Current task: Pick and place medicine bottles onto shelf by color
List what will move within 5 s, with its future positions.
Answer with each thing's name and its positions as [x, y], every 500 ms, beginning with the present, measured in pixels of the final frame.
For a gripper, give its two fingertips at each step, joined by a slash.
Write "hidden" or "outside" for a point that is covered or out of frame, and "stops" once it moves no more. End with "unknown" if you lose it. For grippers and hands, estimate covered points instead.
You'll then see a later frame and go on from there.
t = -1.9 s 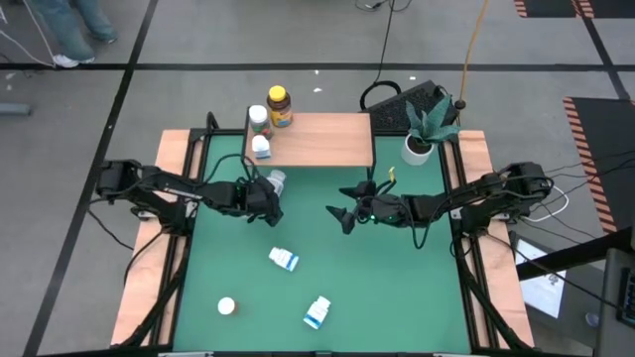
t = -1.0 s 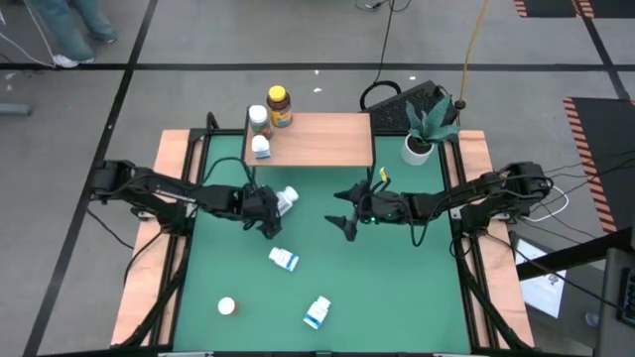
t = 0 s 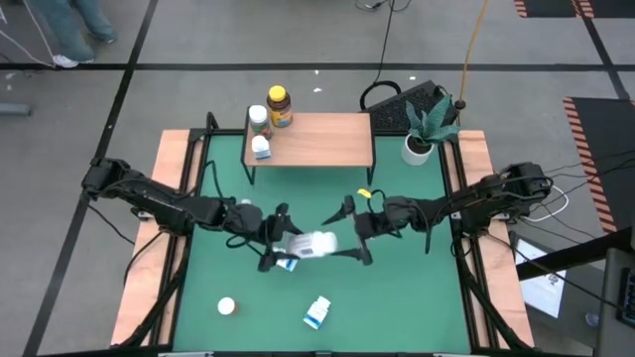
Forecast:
large white medicine bottle: [312, 245] [312, 248] [313, 245] [310, 223] [303, 174] [296, 131] [293, 130] [291, 130] [285, 131] stops
robot's left gripper: [306, 238]/[300, 258] [307, 240]/[300, 261] [307, 238]/[301, 258] [299, 210]/[301, 236] [261, 183]/[267, 206] [242, 168]/[251, 185] [238, 167]/[248, 183] stops
robot's right gripper: [329, 252]/[322, 224] [330, 258]/[324, 233] [327, 250]/[324, 232] [323, 232]/[325, 214] [314, 177]/[319, 159] [298, 134]/[304, 117] [294, 125]/[300, 110] [290, 131]/[296, 117] [288, 132]/[295, 117] [293, 129]/[302, 111] [294, 159]/[299, 145]

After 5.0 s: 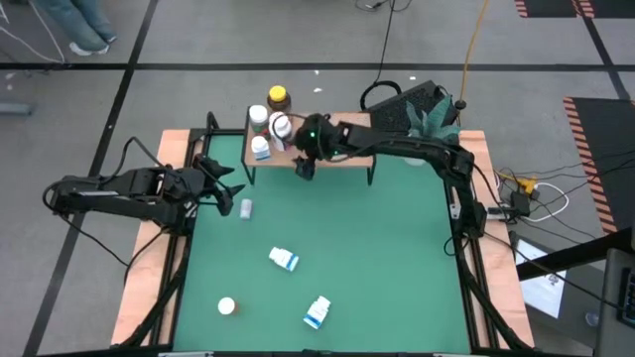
small pale pink bottle: [246, 208] [246, 208] [246, 208] hidden hidden hidden hidden hidden [261, 215] [274, 232] [279, 238]
robot's left gripper: [235, 170]/[245, 185] [235, 170]/[245, 185] [242, 173]/[252, 187] [252, 177]/[262, 193] [244, 193]/[256, 205] [238, 198]/[251, 208] [235, 201]/[248, 211] [240, 207]/[246, 212] [258, 213]/[261, 221] [281, 234]/[279, 244] [281, 236]/[279, 246]
robot's right gripper: [294, 159]/[299, 145] [292, 159]/[296, 144] [315, 197]/[318, 181] [328, 236]/[325, 219] [325, 224]/[326, 208] [325, 221]/[326, 205] [324, 222]/[325, 206] [307, 230]/[308, 214] [306, 234]/[306, 219] [306, 243]/[303, 229] [291, 244]/[290, 232]

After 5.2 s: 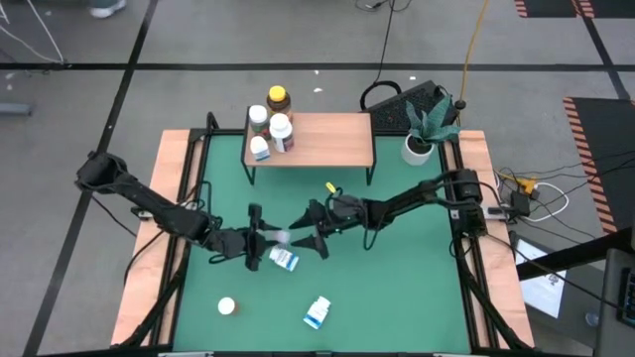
small pale pink bottle: [279, 237] [282, 228] [283, 228] [283, 228] [285, 228] [290, 225] [298, 216] [299, 220] [299, 212] [299, 208] [305, 213]
robot's left gripper: [282, 230]/[281, 240] [285, 223]/[285, 233] [286, 223]/[286, 234] [286, 223]/[286, 235] [287, 222]/[288, 235] [287, 219]/[289, 243] [290, 220]/[291, 242] [297, 214]/[297, 234] [300, 206]/[300, 220] [293, 185]/[298, 207] [300, 209]/[298, 226]
robot's right gripper: [291, 243]/[289, 228] [287, 238]/[287, 219] [284, 238]/[283, 221] [284, 234]/[284, 224] [283, 232]/[283, 222] [289, 226]/[288, 217] [302, 215]/[299, 208] [303, 213]/[298, 209] [302, 206]/[298, 204] stops

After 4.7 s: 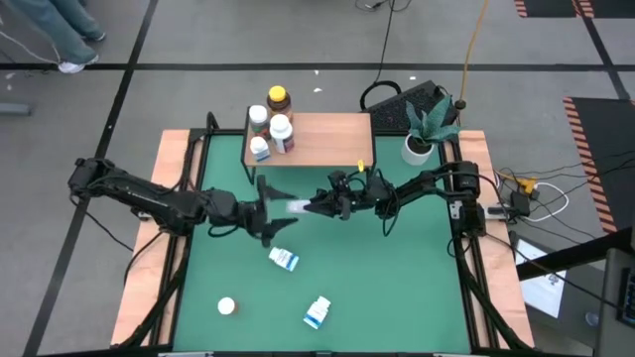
small pale pink bottle: [299, 206] [309, 218] [316, 208] [328, 194] [333, 191] [330, 196] [326, 201] [323, 205] stops
robot's left gripper: [298, 198]/[299, 219] [299, 190]/[301, 210] [299, 177]/[305, 194] [320, 179]/[324, 193] [327, 190]/[329, 211] [326, 181]/[330, 208] [327, 191]/[329, 215] [327, 195]/[328, 215] [327, 196]/[329, 217] [327, 196]/[328, 219] [327, 189]/[329, 213]
robot's right gripper: [304, 205]/[300, 203] [308, 211]/[303, 206] [318, 212]/[318, 200] [326, 192]/[333, 182] [327, 192]/[333, 182] [324, 197]/[329, 187] [317, 206]/[320, 194] stops

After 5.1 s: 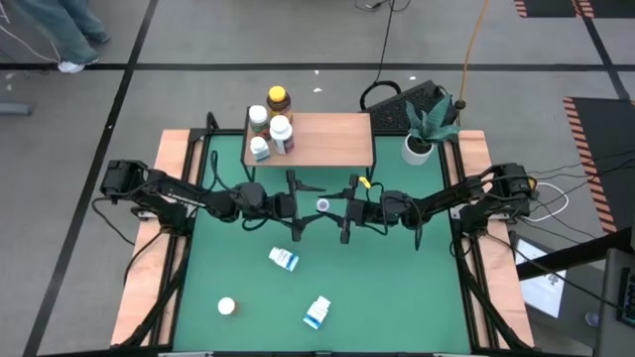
small pale pink bottle: [322, 205] [323, 202] [323, 199] [321, 194] stops
robot's left gripper: [327, 190]/[329, 213] [327, 195]/[328, 210] [327, 192]/[328, 205] [324, 183]/[327, 195] [320, 178]/[324, 189] [320, 179]/[324, 190] [324, 188]/[326, 199] stops
robot's right gripper: [316, 208]/[318, 196] [316, 206]/[318, 194] [316, 204]/[319, 190] [316, 200]/[318, 185] [325, 197]/[327, 181] [327, 201]/[329, 181] [322, 209]/[322, 186] [321, 209]/[321, 187] [321, 203]/[321, 185] [319, 199]/[320, 187] [319, 198]/[320, 188]

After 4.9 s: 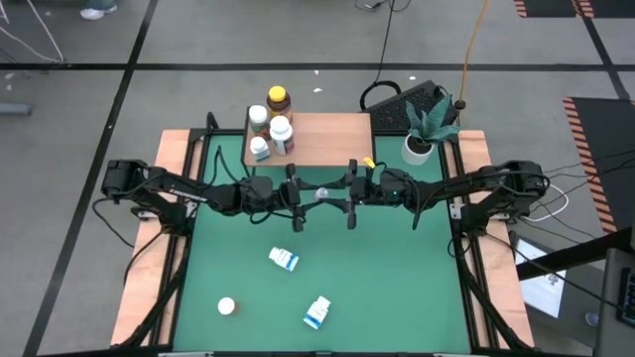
small pale pink bottle: [321, 194] [320, 181] [319, 168] [318, 124] [310, 111] [309, 110] [307, 114] [305, 117] stops
robot's left gripper: [324, 188]/[326, 200] [320, 178]/[325, 200] [293, 164]/[301, 188] [255, 148]/[266, 169] [253, 146]/[263, 166] stops
robot's right gripper: [319, 197]/[320, 188] [318, 197]/[319, 187] [317, 179]/[318, 169] [313, 116]/[317, 108] [302, 107]/[307, 101] [303, 108]/[307, 103] [300, 113]/[305, 107] [299, 115]/[307, 105] [307, 134]/[313, 119] [320, 177]/[326, 159] [332, 219]/[333, 201]

